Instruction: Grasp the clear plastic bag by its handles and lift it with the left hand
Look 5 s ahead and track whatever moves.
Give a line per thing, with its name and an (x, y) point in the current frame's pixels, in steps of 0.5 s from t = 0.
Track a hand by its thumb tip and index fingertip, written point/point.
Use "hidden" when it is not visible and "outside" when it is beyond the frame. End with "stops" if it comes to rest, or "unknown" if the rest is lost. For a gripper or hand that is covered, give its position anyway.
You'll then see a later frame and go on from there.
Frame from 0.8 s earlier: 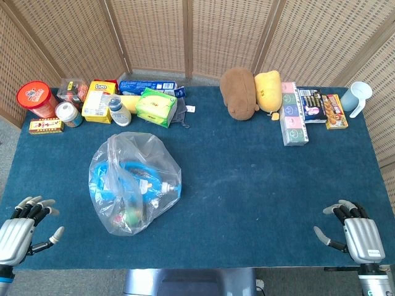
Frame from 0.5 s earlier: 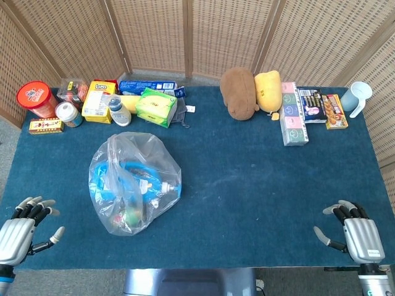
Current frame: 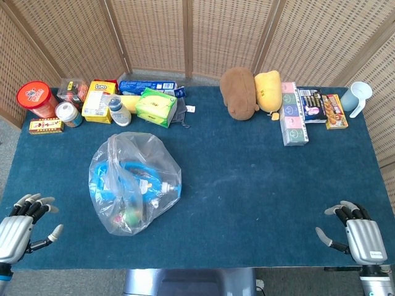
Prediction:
left hand: (62, 226)/(58, 211) (61, 213)/(66, 196) (65, 195)/(81, 182) (78, 171)/(99, 167) (99, 160)/(115, 158) (117, 153)/(129, 152) (120, 144)/(137, 147) (125, 136)/(144, 141) (131, 132)/(154, 137) (118, 131)/(145, 139) (96, 131)/(122, 140)
right hand: (317, 228)/(325, 212) (317, 227)/(326, 212) (318, 227)/(327, 212) (319, 226)/(328, 212) (323, 227)/(332, 213) (328, 228)/(337, 214) (330, 229)/(340, 214) (331, 229)/(341, 215) stops

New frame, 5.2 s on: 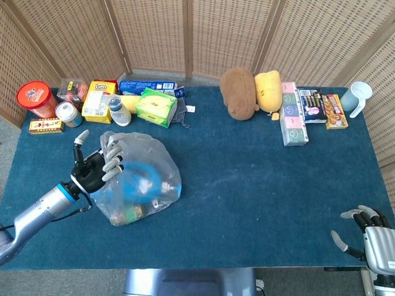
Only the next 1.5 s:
left hand: (88, 131)/(113, 139) (114, 147)/(137, 162) (118, 137)/(143, 151) (116, 125)/(134, 139)

